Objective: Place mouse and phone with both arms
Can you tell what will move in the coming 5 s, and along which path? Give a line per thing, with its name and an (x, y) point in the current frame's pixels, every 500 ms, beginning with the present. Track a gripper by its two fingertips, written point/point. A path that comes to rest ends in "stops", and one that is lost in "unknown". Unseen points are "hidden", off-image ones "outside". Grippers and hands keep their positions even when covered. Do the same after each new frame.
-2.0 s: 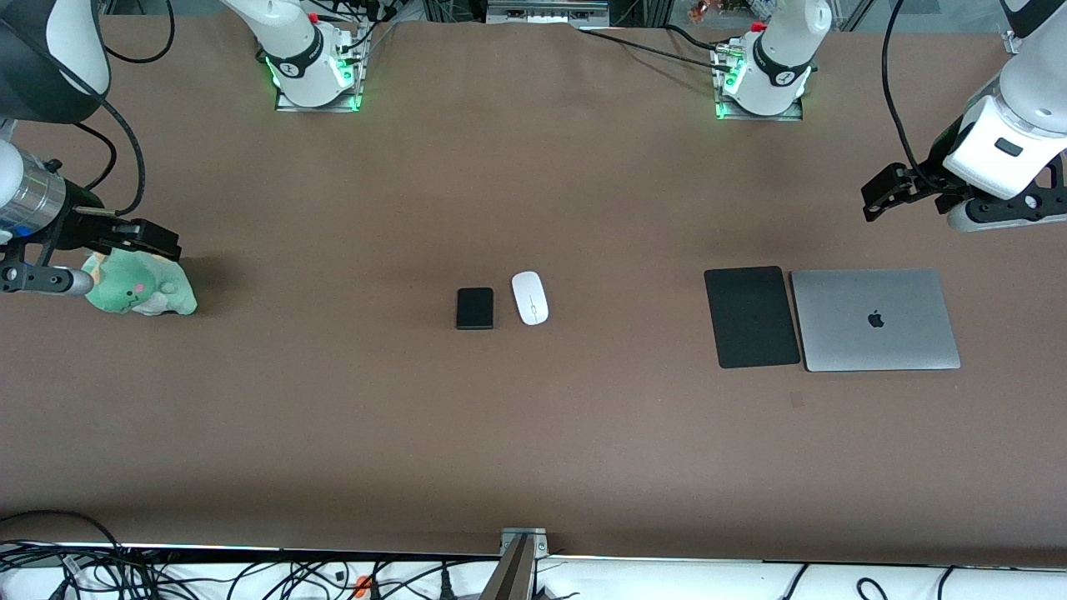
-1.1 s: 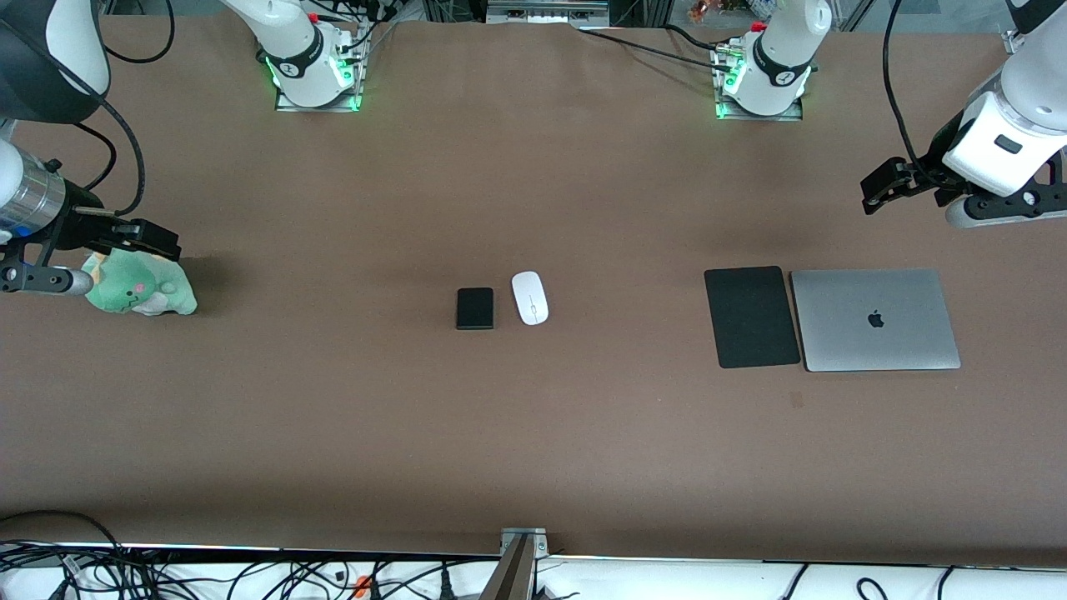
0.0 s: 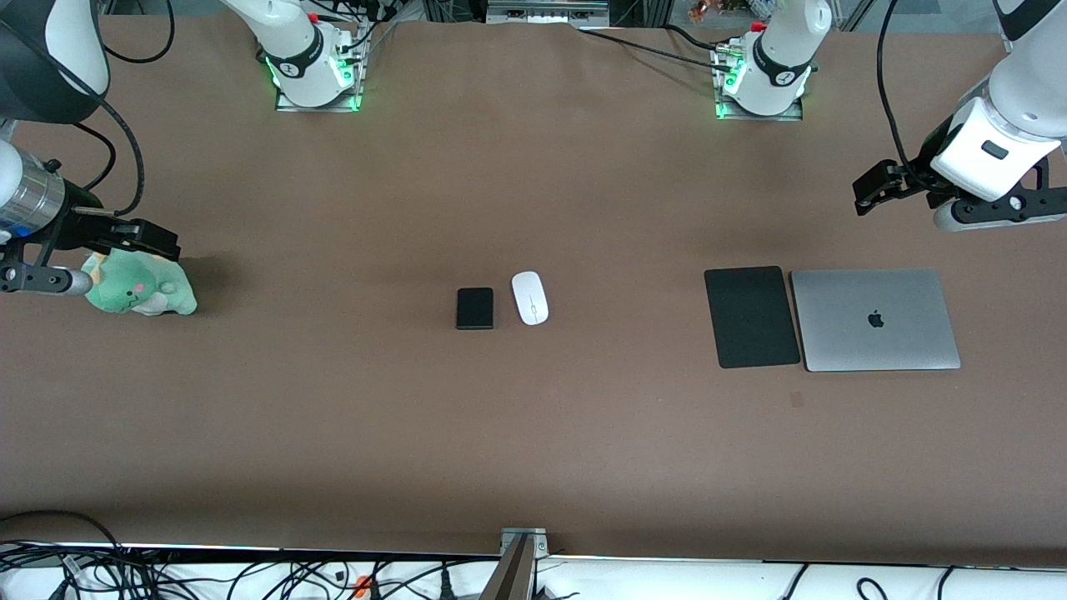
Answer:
robot's left gripper: (861, 208)/(927, 201) (856, 208)/(922, 201) (799, 216)/(861, 206) (690, 269)/(742, 260) (561, 271)/(606, 262) (511, 276)/(554, 267) (502, 288)/(543, 279) (505, 294)/(542, 285) (515, 301)/(542, 296) (556, 325)/(585, 320) (631, 336)/(661, 333)
robot's right gripper: (113, 249)/(174, 255) (113, 249)/(174, 255) (112, 249)/(174, 255) (112, 248)/(173, 255) (110, 248)/(172, 255) (110, 248)/(172, 255) (111, 248)/(172, 254) (112, 246)/(173, 252) (112, 246)/(173, 252) (115, 243)/(176, 249) (185, 249)/(238, 254)

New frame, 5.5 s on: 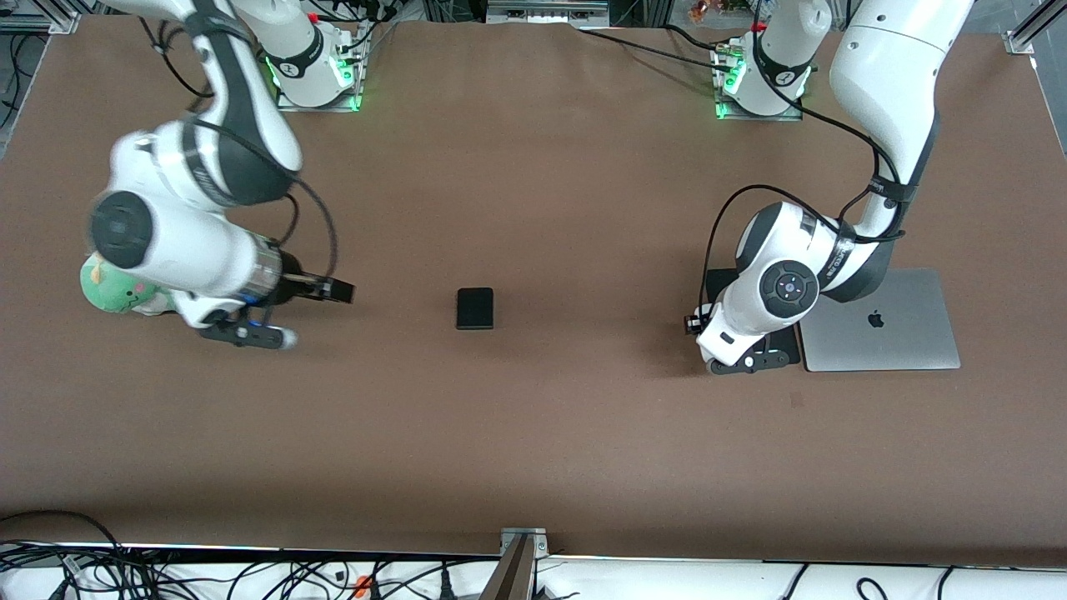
small black phone: (475, 308) (475, 308) (475, 308) (475, 308) (475, 308) (475, 308) (467, 311) (408, 332) (303, 331) (266, 305) (250, 297)
robot's left gripper: (696, 328)/(725, 324) (724, 315)/(752, 312) (750, 313)/(778, 312) (748, 313)/(776, 312) (751, 314)/(795, 313) (788, 289)/(840, 284) (853, 229)/(916, 220) (889, 206)/(958, 197) stops
robot's right gripper: (302, 291)/(351, 298) (396, 313)/(442, 319) (433, 315)/(476, 317) (449, 313)/(492, 315) (456, 313)/(499, 314) (458, 315)/(495, 315) (450, 321)/(485, 319) (387, 343)/(425, 337) (281, 343)/(319, 341) (241, 310)/(277, 309) (232, 302)/(267, 303)

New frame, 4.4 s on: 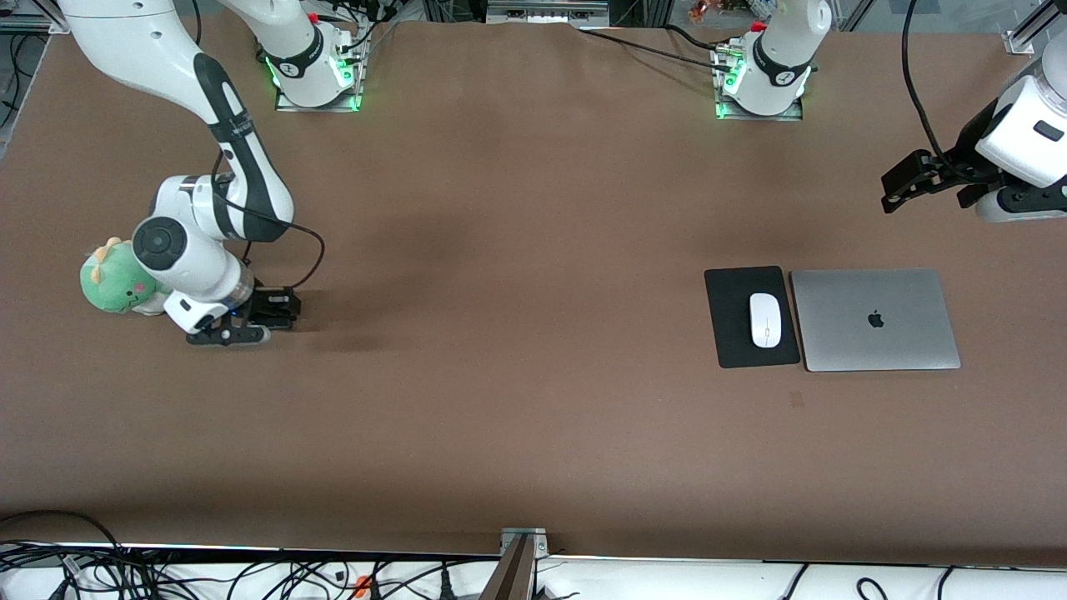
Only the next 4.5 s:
small black phone: (272, 308) (251, 297) stops
robot's right gripper: (255, 317)/(292, 316) (234, 304)/(269, 304) (223, 301)/(266, 302) (210, 309)/(255, 309) (161, 289)/(212, 289) (110, 262)/(167, 260) (80, 229)/(140, 228) (69, 217)/(134, 218) (63, 225)/(129, 227) unknown

